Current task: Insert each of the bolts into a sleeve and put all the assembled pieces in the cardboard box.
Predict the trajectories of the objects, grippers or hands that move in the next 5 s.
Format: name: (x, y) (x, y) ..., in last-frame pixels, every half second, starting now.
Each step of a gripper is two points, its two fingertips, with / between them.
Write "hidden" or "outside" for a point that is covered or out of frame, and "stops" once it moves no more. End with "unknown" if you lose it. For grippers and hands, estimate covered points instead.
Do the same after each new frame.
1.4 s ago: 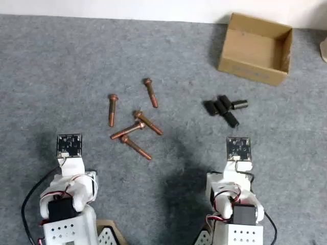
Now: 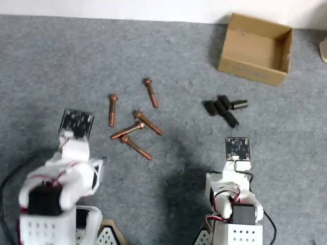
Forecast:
copper bolt: (112, 110) (112, 110) (112, 110) (112, 110) (112, 110) (112, 110) hidden hidden (111, 144) (112, 143) (110, 138)
left gripper: (87, 159)/(104, 158) (91, 140)/(109, 140) (95, 121)/(114, 121) (99, 106)/(118, 106) (103, 107)/(118, 107) (106, 109)/(118, 110) (109, 116)/(119, 118) (112, 124)/(119, 126) (111, 132)/(118, 134) (112, 134)/(119, 135) (109, 129)/(115, 130)
right gripper: (213, 173)/(220, 173) (213, 173)/(220, 173) (213, 173)/(220, 173) (213, 173)/(220, 173) (213, 173)/(220, 173) (213, 173)/(220, 173) (213, 173)/(220, 173) (213, 173)/(220, 173) (214, 167)/(222, 167) (217, 154)/(226, 153) (216, 138)/(228, 136)

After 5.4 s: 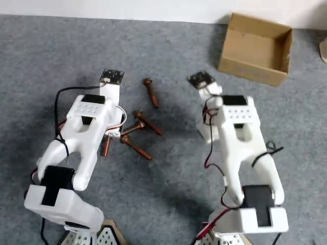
right gripper: (209, 130)/(223, 124) (209, 121)/(223, 114) (209, 113)/(224, 105) (207, 111)/(222, 103) (205, 112)/(219, 104) (205, 111)/(218, 103) (206, 110)/(218, 104) (205, 109)/(216, 103) (204, 107)/(214, 102) (205, 108)/(214, 103) (209, 102)/(218, 97)

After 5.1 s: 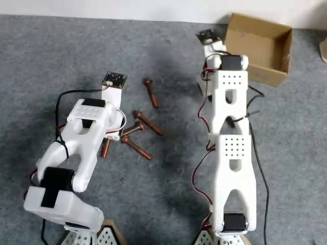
copper bolt: (108, 139) (105, 140) (106, 141) (106, 135) (113, 128) (115, 128) (128, 108) (150, 108) (159, 111) (161, 116) (163, 128)
black sleeve: hidden hidden hidden hidden hidden hidden (190, 128) (180, 134) (175, 137) stops
left gripper: (108, 130)/(114, 131) (104, 130)/(110, 131) (105, 130)/(112, 132) (105, 124)/(112, 125) (113, 117)/(121, 119) (115, 116)/(123, 118) (129, 99)/(137, 100) (150, 100)/(159, 102) (160, 103)/(169, 106) (162, 108)/(171, 111) (162, 117)/(176, 120)
right gripper: (210, 100)/(219, 96) (213, 108)/(223, 105) (217, 119)/(227, 116) (210, 132)/(220, 129) (193, 137)/(203, 133) (182, 134)/(193, 130) (183, 121)/(194, 117) (174, 127)/(184, 123) (170, 130)/(180, 126) stops

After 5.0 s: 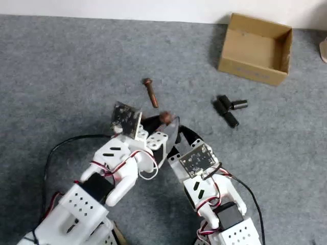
copper bolt: (163, 128) (181, 135) (198, 140) (213, 112) (228, 83) (237, 60) (238, 45) hidden hidden hidden hidden
black sleeve: (175, 137) (181, 136) (197, 140) hidden hidden hidden hidden hidden hidden hidden hidden
cardboard box: (256, 49) (256, 49) (256, 49) (256, 49) (256, 49) (256, 49) (256, 49) (249, 53) (243, 58) (239, 60) (238, 61)
left gripper: (162, 117)/(176, 120) (149, 125)/(173, 131) (82, 124)/(104, 121) (84, 129)/(107, 125) (86, 134)/(109, 129) (88, 137)/(111, 131) (89, 138)/(112, 132) (91, 138)/(113, 133) (92, 139)/(114, 133) stops
right gripper: (170, 130)/(180, 127) (175, 129)/(186, 124) (189, 133)/(200, 129) (205, 106)/(217, 103) (222, 79)/(233, 78) (232, 56)/(243, 56) (234, 39)/(244, 39) (231, 51)/(241, 51) (228, 63)/(238, 63) (227, 67)/(238, 67) (226, 70)/(239, 70)

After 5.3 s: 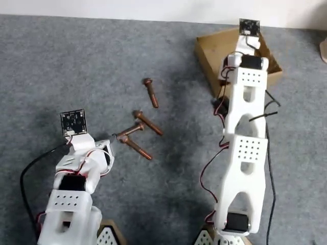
right gripper: (226, 73)/(240, 73) (223, 87)/(238, 83) (221, 100)/(235, 94) (217, 113)/(231, 105) (218, 111)/(231, 103) (221, 107)/(234, 99) (222, 108)/(235, 99) (223, 108)/(236, 99) (224, 111)/(237, 102) (224, 114)/(236, 105) (224, 114)/(234, 107)

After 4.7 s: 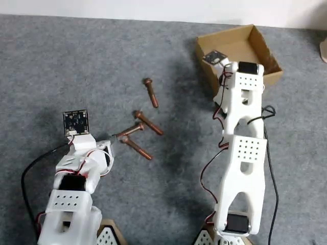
left gripper: (97, 139)/(115, 136) (97, 139)/(115, 136) (108, 154)/(127, 155) (113, 156)/(132, 157) (115, 155)/(133, 156) (115, 155)/(133, 156) (116, 156)/(135, 156) (121, 161)/(139, 162) (120, 173)/(139, 178) (111, 159)/(129, 155) (107, 155)/(125, 149)
right gripper: (223, 115)/(236, 106) (224, 113)/(234, 107) (227, 116)/(237, 111) (223, 127)/(233, 123) (213, 145)/(223, 140) (208, 149)/(217, 144) (193, 146)/(203, 141) (191, 146)/(201, 141) (190, 151)/(200, 146) stops

